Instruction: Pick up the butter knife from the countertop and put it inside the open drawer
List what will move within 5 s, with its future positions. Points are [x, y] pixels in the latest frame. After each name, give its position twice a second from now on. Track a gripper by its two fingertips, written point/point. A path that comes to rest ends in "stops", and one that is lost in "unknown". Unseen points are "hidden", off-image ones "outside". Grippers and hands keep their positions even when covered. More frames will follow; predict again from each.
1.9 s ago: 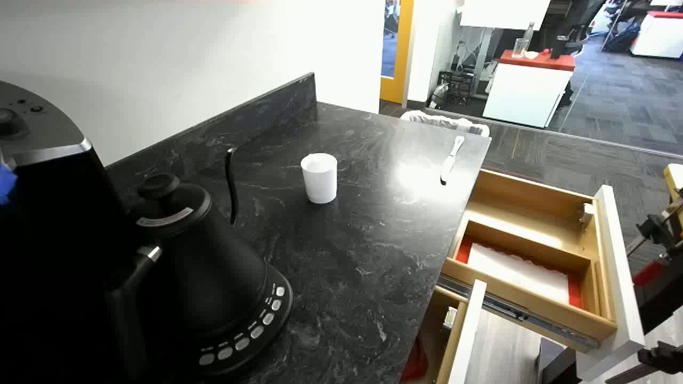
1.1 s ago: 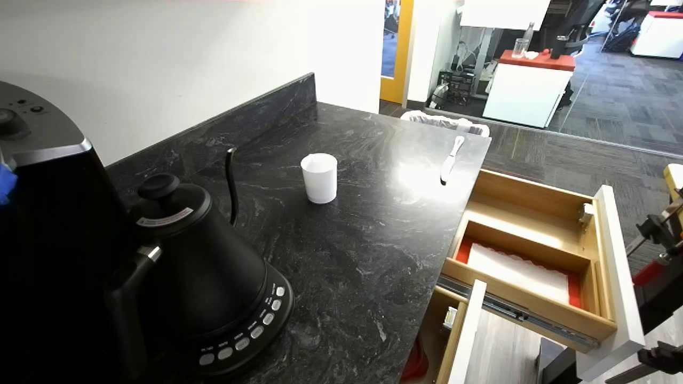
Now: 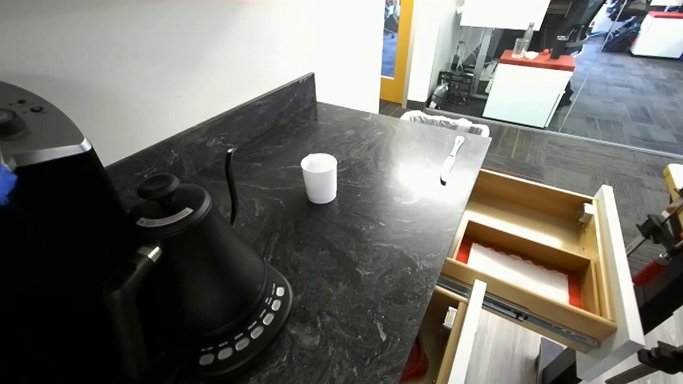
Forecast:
gripper: outside outside outside outside outside outside outside [521, 10]/[558, 20] [512, 45]/[553, 57] [488, 61]/[528, 73] [471, 86]/[508, 96]

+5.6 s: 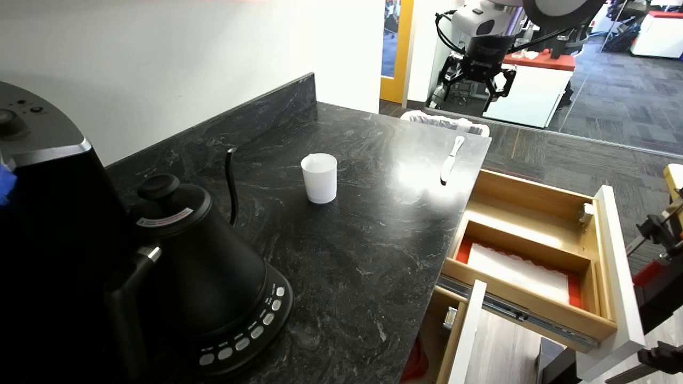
silver butter knife: [451, 160] [451, 160] [451, 160] [451, 160] [451, 160] [451, 160] [449, 159] [452, 148] [456, 105] [469, 94] [460, 100]
gripper: [447, 100]/[483, 109] [431, 121]/[465, 129] [438, 131]/[472, 139] [441, 139]/[474, 147] [443, 143]/[469, 150] [449, 148]/[460, 151] [452, 150]/[456, 151] [454, 144]/[459, 145] [458, 101]/[463, 102] [472, 86]/[477, 88] [471, 96]/[476, 98]

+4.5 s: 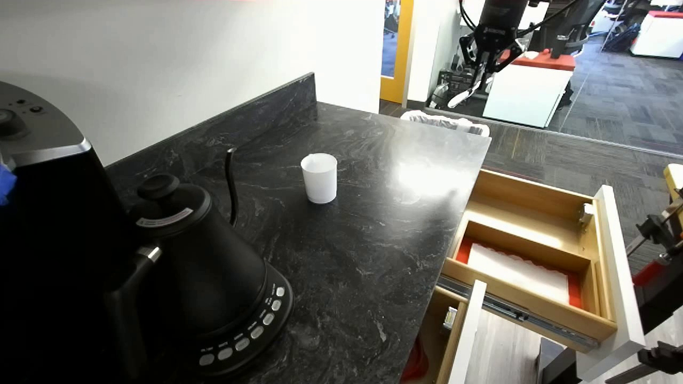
silver butter knife: [470, 93] [457, 101] [428, 116] [427, 141] [449, 169] [480, 188] [531, 203] [561, 209] [573, 193] [557, 166] [543, 160]
gripper: [474, 87]/[479, 88] [469, 97]/[474, 99] [438, 116]/[441, 119] [445, 143]/[445, 147] [467, 176]/[465, 179] [488, 192]/[486, 196] [545, 209]/[541, 213] [580, 218]/[576, 222] [590, 199]/[586, 204] [575, 168]/[575, 173] [561, 158]/[561, 163]

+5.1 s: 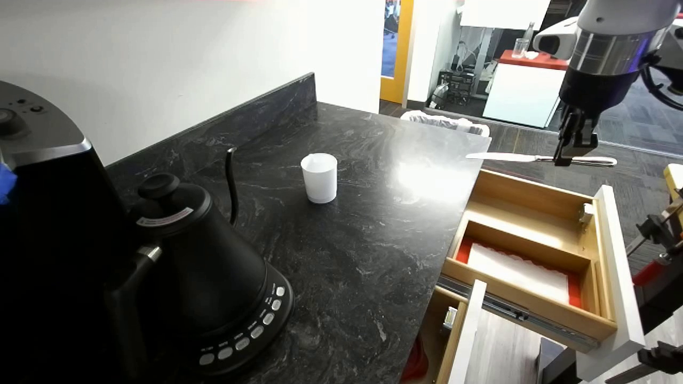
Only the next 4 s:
silver butter knife: [541, 159] [521, 178] [523, 200] [528, 208] [534, 215] [537, 220] [538, 221] [525, 244] [508, 272]
gripper: [558, 159]/[559, 164] [539, 179]/[539, 184] [535, 202]/[535, 207] [546, 215]/[547, 219] [555, 221]/[555, 226] [555, 222]/[555, 227] [556, 224]/[555, 229] [556, 225]/[555, 230] [557, 217]/[555, 237]

